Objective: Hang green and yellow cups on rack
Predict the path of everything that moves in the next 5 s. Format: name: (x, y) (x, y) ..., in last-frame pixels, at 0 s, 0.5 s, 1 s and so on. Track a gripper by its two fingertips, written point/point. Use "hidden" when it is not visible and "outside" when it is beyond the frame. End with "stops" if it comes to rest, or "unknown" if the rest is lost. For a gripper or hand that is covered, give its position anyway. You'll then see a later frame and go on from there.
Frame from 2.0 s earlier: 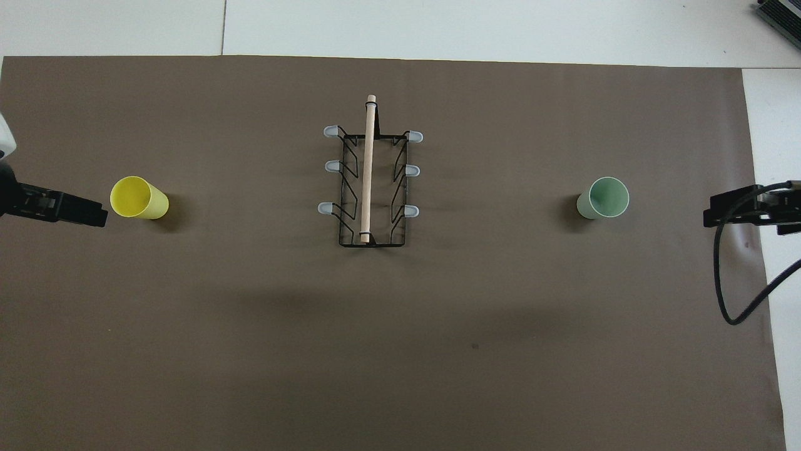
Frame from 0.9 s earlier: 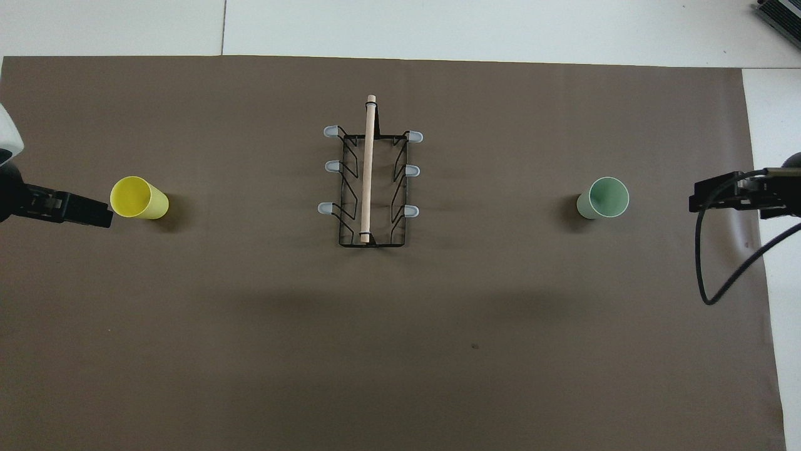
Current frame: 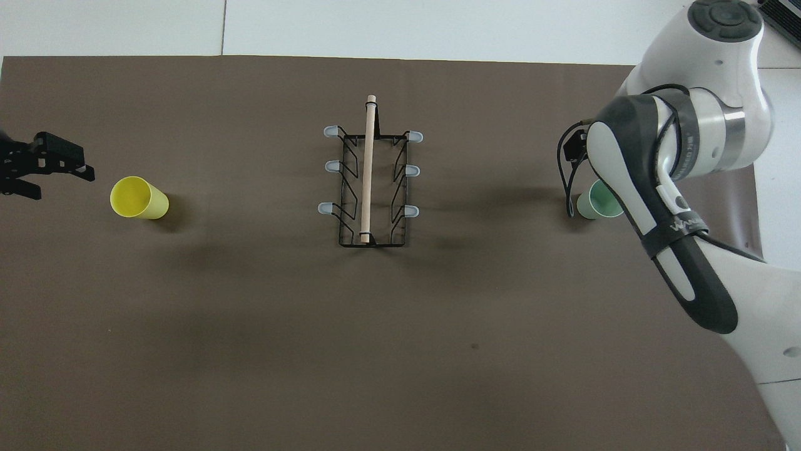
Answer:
yellow cup: (139, 198) (139, 198) (139, 198) (139, 198) (139, 198) (139, 198) (140, 202) (141, 204) (137, 191) (130, 170) (171, 173)
pale green cup: (603, 198) (603, 198) (603, 198) (603, 198) (603, 198) (607, 195) (610, 195) hidden hidden (527, 160) (513, 147)
robot's left gripper: (89, 168)/(43, 192) (82, 135)/(57, 177) (68, 128)/(69, 175) (82, 160)/(91, 201) (99, 174)/(109, 214) (127, 186)/(145, 223) (142, 181)/(161, 220) (149, 189)/(164, 220) (133, 165)/(149, 198) (140, 144)/(144, 184) (182, 154)/(170, 191)
robot's right gripper: (619, 163)/(572, 174) (599, 157)/(569, 192) (583, 162)/(576, 205) (587, 169)/(586, 213) (590, 172)/(590, 215) (594, 173)/(596, 215) (600, 178)/(602, 209) (594, 173)/(586, 203) (569, 162)/(553, 192) (539, 147)/(518, 175) (519, 135)/(493, 160)

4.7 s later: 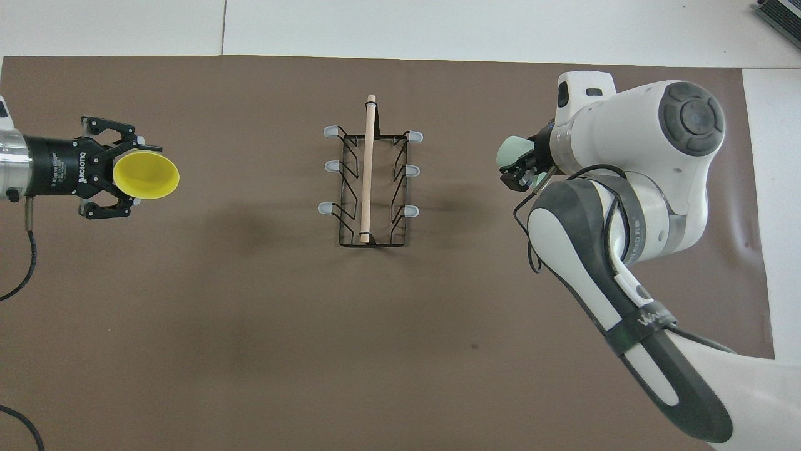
yellow cup: (145, 174) (193, 171) (242, 169) (287, 167) (293, 169) (304, 184) (310, 194) (316, 199) (324, 207) (331, 214) (334, 215)
pale green cup: (519, 158) (507, 138) (494, 124) (480, 130) (476, 147) (457, 165) (447, 174) (435, 180) (417, 190) (407, 200) (408, 202)
robot's left gripper: (163, 150)/(159, 189) (205, 157)/(187, 192) (246, 142)/(219, 171) (293, 146)/(262, 168) (313, 154)/(283, 177) (319, 172)/(289, 192) (325, 178)/(295, 198) (332, 183)/(302, 203) (344, 181)/(301, 207) (330, 165)/(284, 189) (301, 141)/(248, 158)
robot's right gripper: (529, 142)/(505, 168) (513, 127)/(487, 151) (503, 102)/(476, 120) (485, 110)/(461, 127) (477, 128)/(456, 142) (462, 144)/(442, 163) (446, 153)/(426, 179) (434, 155)/(416, 183) (418, 168)/(401, 195) (407, 178)/(390, 206) (410, 178)/(392, 207)

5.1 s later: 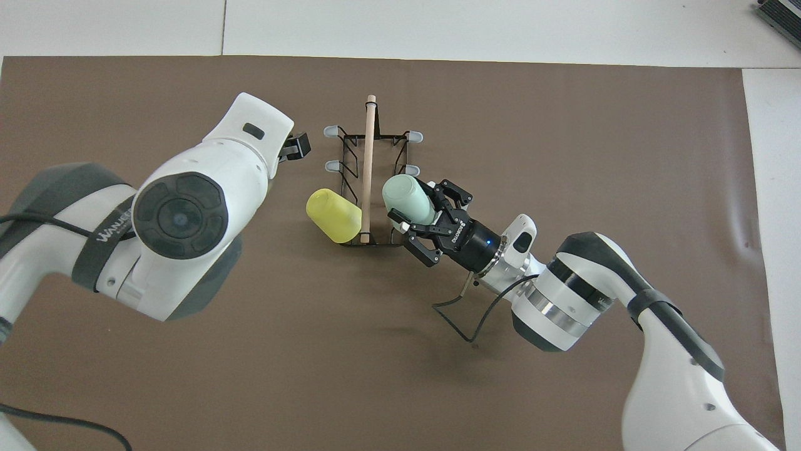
pale green cup: (408, 203) (408, 206) (407, 216) stops
robot's left gripper: (288, 139)/(234, 153) (215, 151)/(155, 150) (159, 167)/(100, 160) (123, 186)/(61, 176) (108, 206)/(42, 197) (102, 205)/(36, 194) (102, 206)/(36, 196) (107, 206)/(41, 197) (102, 206)/(34, 197) stops
robot's right gripper: (409, 180)/(391, 209) (413, 183)/(391, 217) (420, 176)/(395, 214) (487, 137)/(459, 181) (546, 123)/(523, 171) (599, 112)/(573, 159) (633, 114)/(597, 155) (678, 131)/(626, 164) (725, 167)/(657, 174) (776, 199)/(704, 195) (732, 224)/(667, 218)

